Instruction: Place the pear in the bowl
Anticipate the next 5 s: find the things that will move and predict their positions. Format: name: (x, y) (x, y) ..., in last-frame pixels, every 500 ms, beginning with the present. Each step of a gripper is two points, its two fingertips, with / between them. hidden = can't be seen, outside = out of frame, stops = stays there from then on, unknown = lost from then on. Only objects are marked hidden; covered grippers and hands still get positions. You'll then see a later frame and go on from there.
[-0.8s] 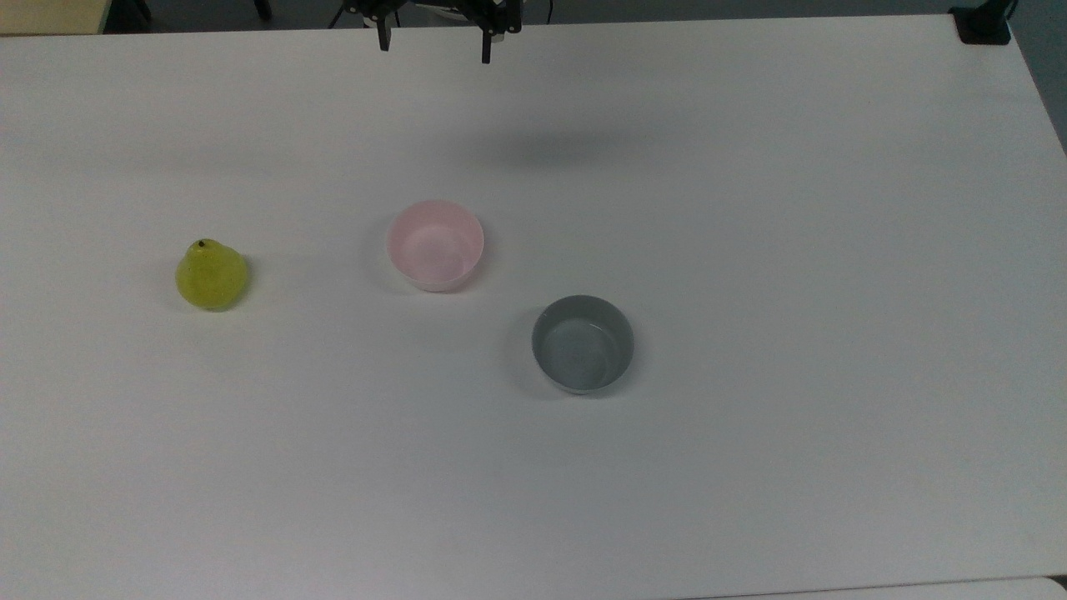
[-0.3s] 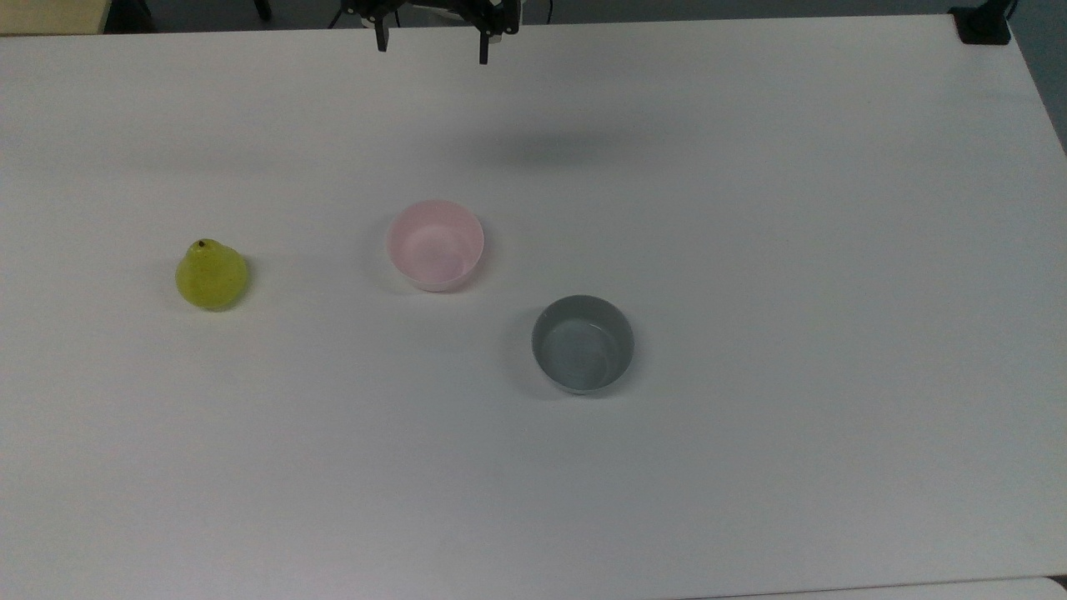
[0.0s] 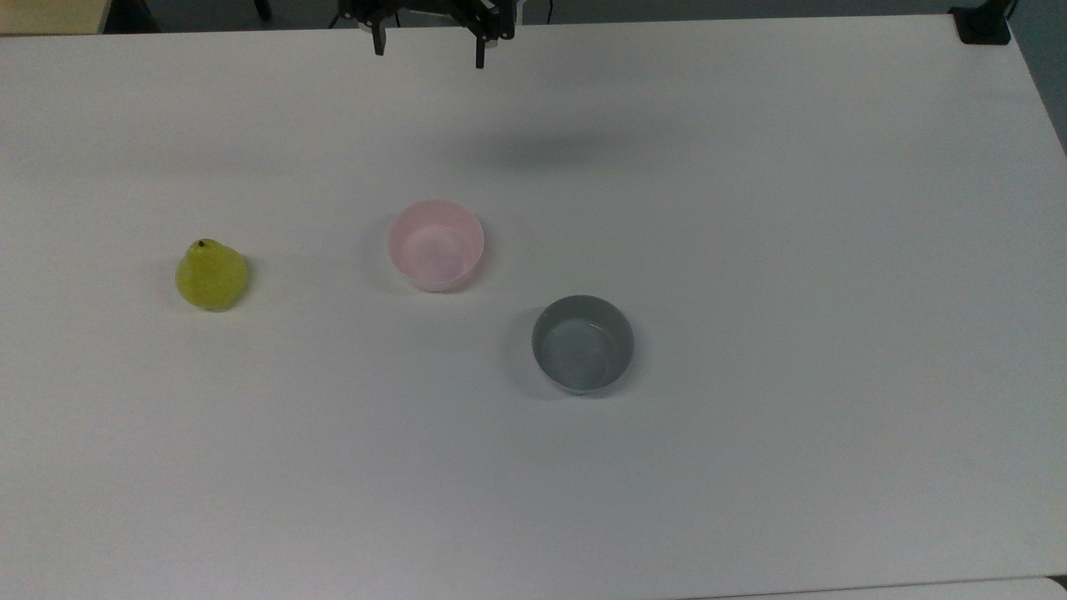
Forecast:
green pear: (212, 275) (212, 275) (212, 275) (212, 275) (212, 275) (209, 274) (198, 269) (183, 239) (241, 208) (372, 205) (431, 205)
black two-finger gripper: (378, 55)/(480, 68) (324, 76)/(422, 96) (186, 152)/(280, 170) (155, 203)/(239, 223) (163, 247)/(243, 265) (169, 266)/(240, 282) (162, 264)/(228, 278) (145, 234)/(218, 250) (201, 206)/(278, 218) (335, 208)/(407, 210) (397, 209)/(464, 206)

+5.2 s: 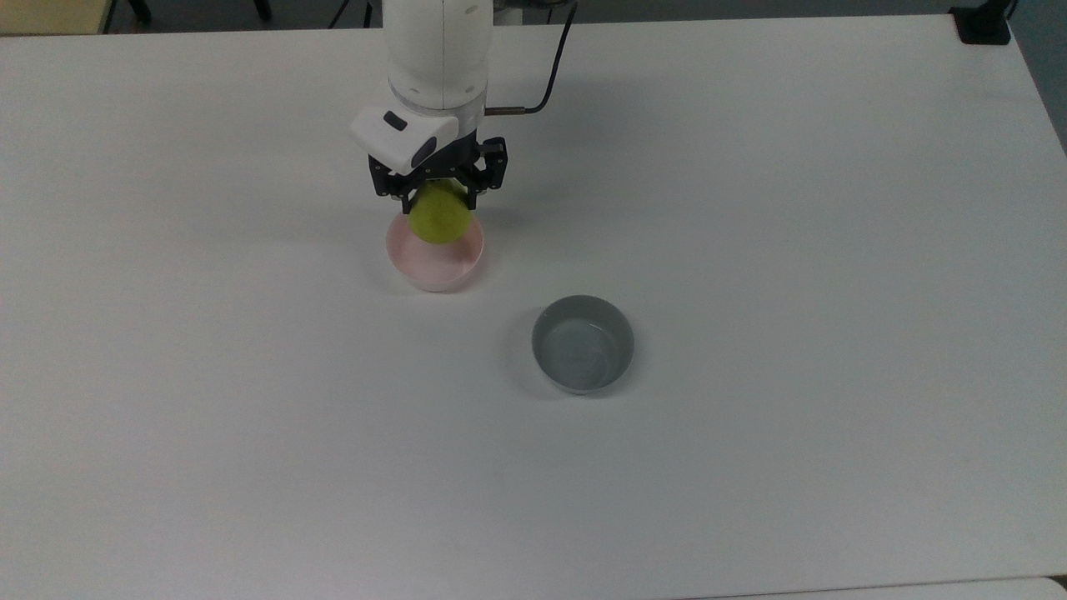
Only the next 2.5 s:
green pear: (440, 208) (430, 217) (430, 227) stops
black two-finger gripper: (407, 212)/(472, 208) (395, 220)/(460, 217) (394, 226)/(463, 223) (389, 208)/(472, 209) (391, 150)/(484, 166) (393, 104)/(489, 123)

